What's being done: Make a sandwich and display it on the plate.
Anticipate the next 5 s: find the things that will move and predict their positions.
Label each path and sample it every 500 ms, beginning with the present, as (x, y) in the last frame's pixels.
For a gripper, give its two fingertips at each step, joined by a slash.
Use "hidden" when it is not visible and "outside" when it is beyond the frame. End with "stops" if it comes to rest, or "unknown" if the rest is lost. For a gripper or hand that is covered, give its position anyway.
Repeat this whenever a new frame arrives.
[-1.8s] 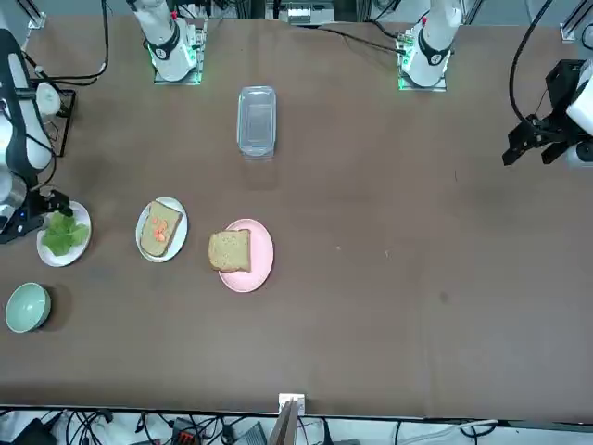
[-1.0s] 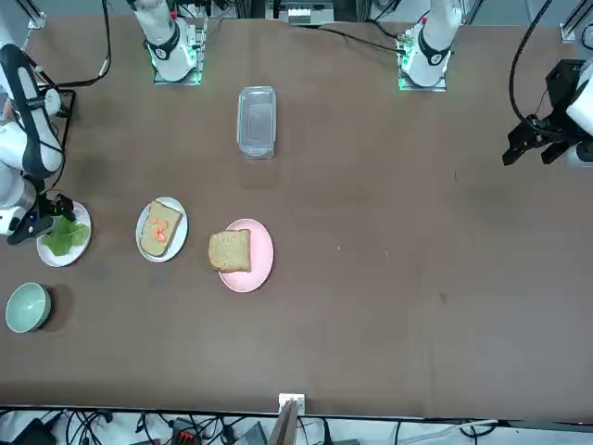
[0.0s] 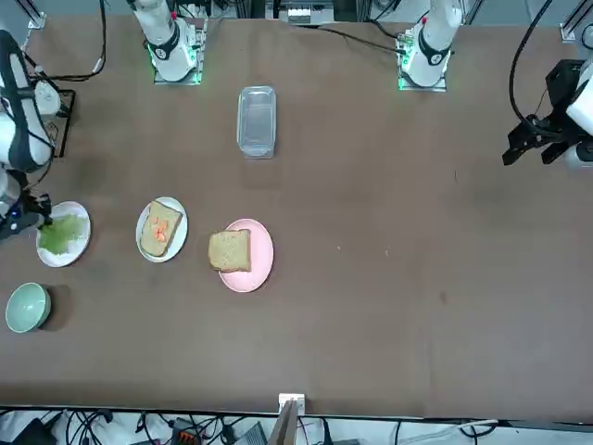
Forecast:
green lettuce leaf: (59, 233) (52, 234) (73, 239) (113, 242) (141, 238) (148, 240) (150, 236) (152, 230) stops
left gripper: (52, 221)/(47, 223) (45, 223)/(40, 227) (64, 230)/(60, 235) (103, 237)/(99, 242) (131, 237)/(127, 243) (138, 239)/(135, 245) (140, 236)/(137, 241) (143, 230)/(140, 235) (145, 226)/(141, 236) (148, 218)/(139, 243) (147, 215)/(135, 246)

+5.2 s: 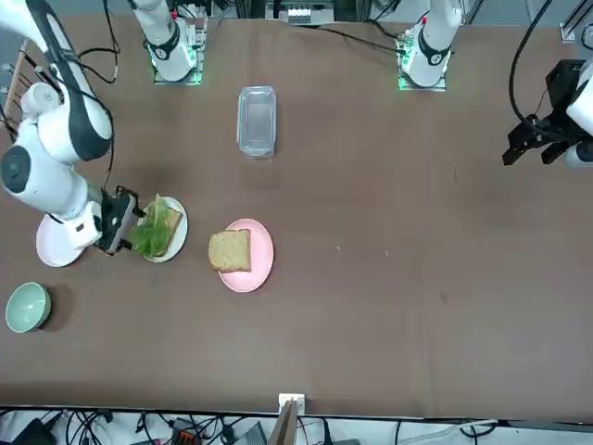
left gripper: (145, 215)/(132, 248) (162, 220)/(146, 245) (180, 228)/(162, 246) (195, 237)/(182, 255) (207, 243)/(196, 259) (217, 251)/(207, 267) (219, 252)/(210, 267) (221, 253)/(212, 268) (221, 256)/(214, 266) (220, 258)/(215, 264) (214, 260)/(211, 266)

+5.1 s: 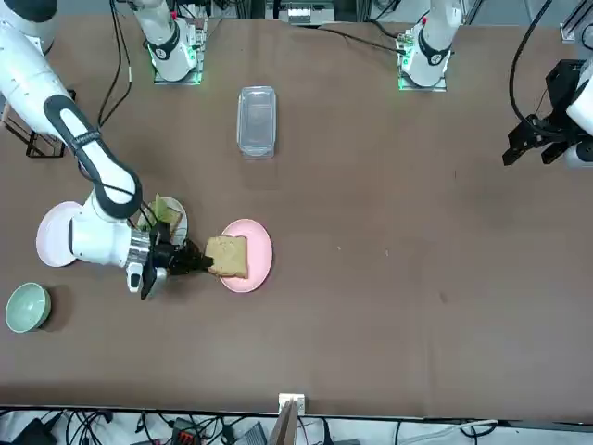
plain bread slice: (227, 257) (224, 240) (207, 216) (180, 205) (160, 205) (151, 210) (141, 214) (140, 215) (143, 214) (149, 212) (154, 213)
left gripper: (213, 261)/(209, 267) (209, 244)/(206, 250) (191, 221)/(187, 228) (165, 211)/(161, 219) (147, 210)/(143, 218) (139, 215)/(136, 223) (129, 221)/(127, 229) (129, 222)/(127, 230) (133, 222)/(130, 230) (139, 222)/(137, 232) (140, 221)/(138, 242)

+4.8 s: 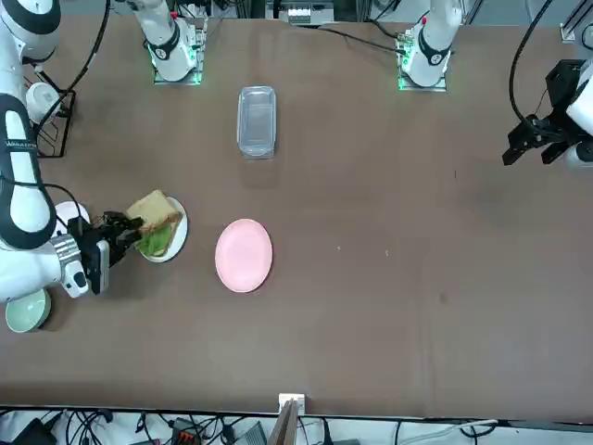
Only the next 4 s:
left gripper: (143, 222)/(141, 235) (138, 220)/(134, 249) (115, 224)/(104, 252) (91, 229)/(73, 255) (63, 227)/(43, 243) (31, 220)/(13, 214) (36, 209)/(20, 203) (42, 199)/(26, 192) (46, 191)/(31, 184)

